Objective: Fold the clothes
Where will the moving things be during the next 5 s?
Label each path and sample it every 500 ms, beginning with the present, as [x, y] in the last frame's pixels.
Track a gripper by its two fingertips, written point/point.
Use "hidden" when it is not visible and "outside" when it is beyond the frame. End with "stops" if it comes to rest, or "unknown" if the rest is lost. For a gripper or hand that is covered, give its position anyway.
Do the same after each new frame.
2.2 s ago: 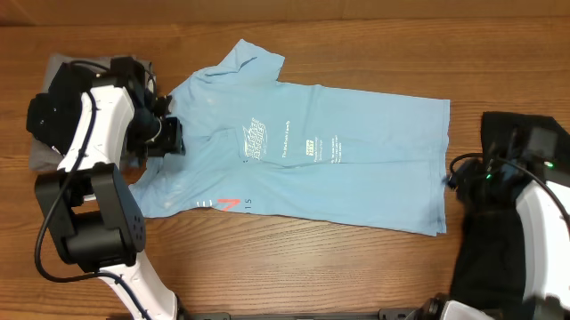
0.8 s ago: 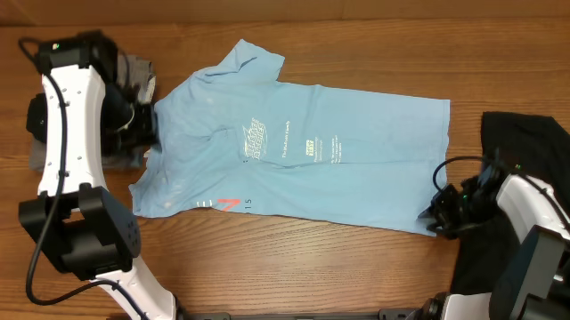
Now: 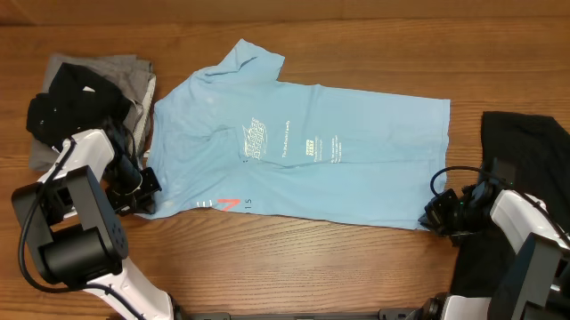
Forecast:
light blue t-shirt: [294, 149] [287, 155] [286, 161] [295, 165] stops
robot's left gripper: [152, 213]/[153, 213] [123, 234]/[123, 234] [106, 213]/[108, 212] [131, 204]/[135, 202] [153, 176]/[178, 172] [217, 70]/[246, 78] [232, 74]/[251, 80] [229, 65]/[244, 70] [231, 66]/[242, 70] [239, 73]/[239, 73] [222, 54]/[222, 54]
robot's right gripper: [421, 222]/[422, 223] [421, 223]/[422, 225] [425, 227]/[426, 227] [437, 246]/[437, 247] [443, 207]/[455, 224] [454, 141]/[471, 162] [454, 143]/[472, 164] [458, 146]/[477, 166] [460, 146]/[478, 165] [471, 129]/[485, 143] [476, 95]/[490, 108]

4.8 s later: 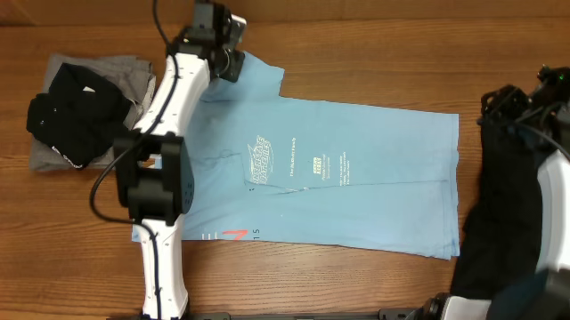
light blue t-shirt: [298, 167] [298, 169] [298, 169] [300, 175] [301, 184] [300, 198] [299, 202] [300, 203] [301, 204] [286, 201] [271, 199]
robot's left gripper: [227, 60]/[227, 60] [220, 73]/[220, 73] [219, 77]/[219, 77] [205, 83]/[205, 84] [162, 119]/[162, 119] [158, 154]/[158, 154] [162, 190]/[164, 190] [161, 175]/[170, 174] [211, 179]/[215, 180] [178, 185]/[179, 185] [161, 188]/[162, 188]
robot's right gripper: [484, 97]/[498, 109] [466, 102]/[479, 113] [440, 113]/[450, 119] [454, 116]/[454, 116] [474, 150]/[474, 150] [470, 180]/[470, 180] [458, 201]/[471, 214] [445, 186]/[460, 201] [446, 178]/[466, 198] [450, 178]/[470, 199] [405, 199]/[424, 215]

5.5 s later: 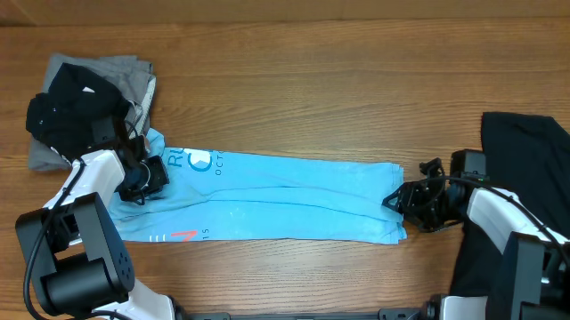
light blue t-shirt: [256, 196] [264, 197] [285, 197] [273, 200] [265, 201] [265, 201] [263, 201] [263, 200] [271, 201] [281, 203] [281, 203]
robot's left gripper: [162, 188]/[162, 188] [165, 189]/[165, 189] [168, 155]/[179, 153] [164, 150]/[175, 148] [164, 152]/[176, 150] [164, 153]/[176, 151] [164, 151]/[176, 149] [165, 153]/[176, 151] [164, 175]/[176, 172] [180, 208]/[197, 202] [186, 213]/[213, 203]
robot's right gripper: [385, 204]/[396, 212] [405, 204]/[405, 205] [454, 166]/[454, 166] [349, 167]/[350, 168] [301, 187]/[302, 187] [320, 180]/[323, 181] [316, 181]/[316, 181] [306, 169]/[307, 169] [366, 207]/[367, 208] [383, 211]/[395, 218] [383, 197]/[396, 204]

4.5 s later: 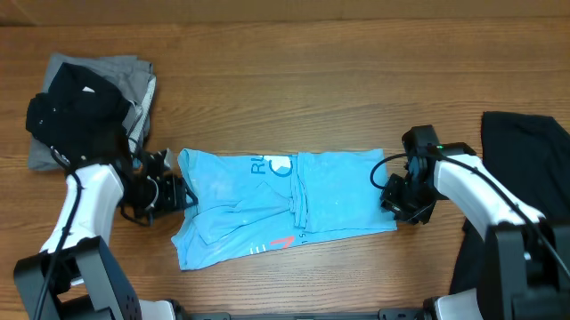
light blue t-shirt: [281, 203] [281, 203] [282, 203] [282, 209] [244, 192] [256, 195] [272, 201] stops
robot's left gripper: [180, 208]/[197, 202] [186, 213]/[213, 203] [203, 203]/[220, 198] [216, 211]/[216, 211] [165, 153]/[166, 153] [276, 161]/[277, 161] [256, 175]/[276, 175] [245, 177]/[265, 179] [271, 232]/[285, 234] [257, 198]/[259, 199] [308, 241]/[308, 241]
robot's right gripper: [383, 211]/[395, 218] [383, 197]/[396, 204] [381, 195]/[394, 201] [381, 195]/[394, 201] [383, 187]/[397, 194] [383, 187]/[397, 194] [383, 190]/[398, 197] [383, 190]/[398, 197] [381, 186]/[397, 193] [367, 172]/[382, 178] [366, 172]/[382, 178]

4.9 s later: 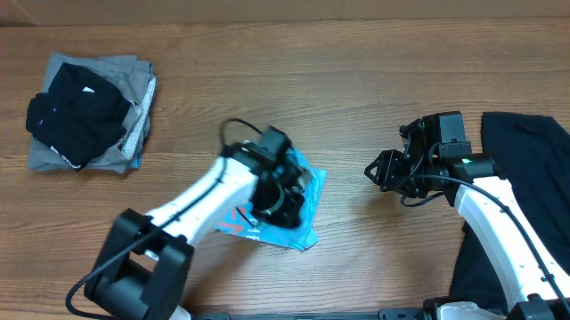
robot's left gripper: [297, 225]/[297, 225] [265, 194]/[271, 195] [211, 166]/[220, 166] [211, 166]/[221, 166] [209, 167]/[223, 166] [208, 166]/[224, 166] [208, 166]/[225, 166] [208, 165]/[225, 164] [207, 164]/[226, 163] [207, 163]/[227, 163] [203, 169]/[217, 168]
robot's right gripper: [366, 172]/[382, 178] [349, 170]/[364, 174] [283, 232]/[303, 230] [270, 237]/[287, 232] [333, 234]/[338, 235] [276, 228]/[295, 223] [311, 229]/[321, 229] [296, 216]/[315, 214] [302, 225]/[303, 225] [339, 212]/[361, 215] [269, 162]/[287, 157]

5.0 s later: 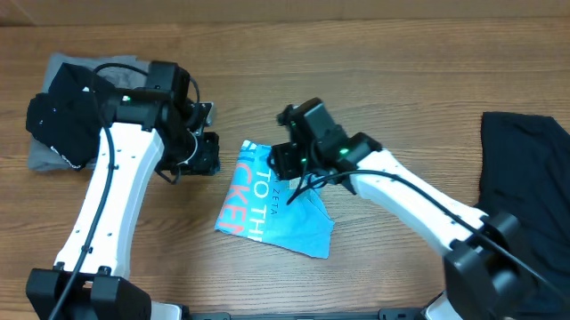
light blue t-shirt: [275, 199] [275, 199] [277, 197] [278, 197] [281, 201] [281, 201] [281, 201] [290, 208] [297, 214] [296, 212] [293, 208]
robot's left gripper: [203, 169]/[217, 168] [199, 174]/[213, 174] [198, 173]/[214, 172] [195, 170]/[218, 170] [194, 163]/[221, 163] [210, 180]/[243, 179] [231, 175]/[260, 173] [266, 197]/[275, 197] [253, 212]/[281, 204] [242, 225]/[268, 207] [255, 197]/[265, 192]
robot's right gripper: [269, 162]/[287, 157] [269, 155]/[273, 154] [313, 136]/[318, 136] [333, 162]/[351, 166] [338, 214]/[347, 215] [319, 187]/[336, 189] [309, 207]/[324, 211] stops

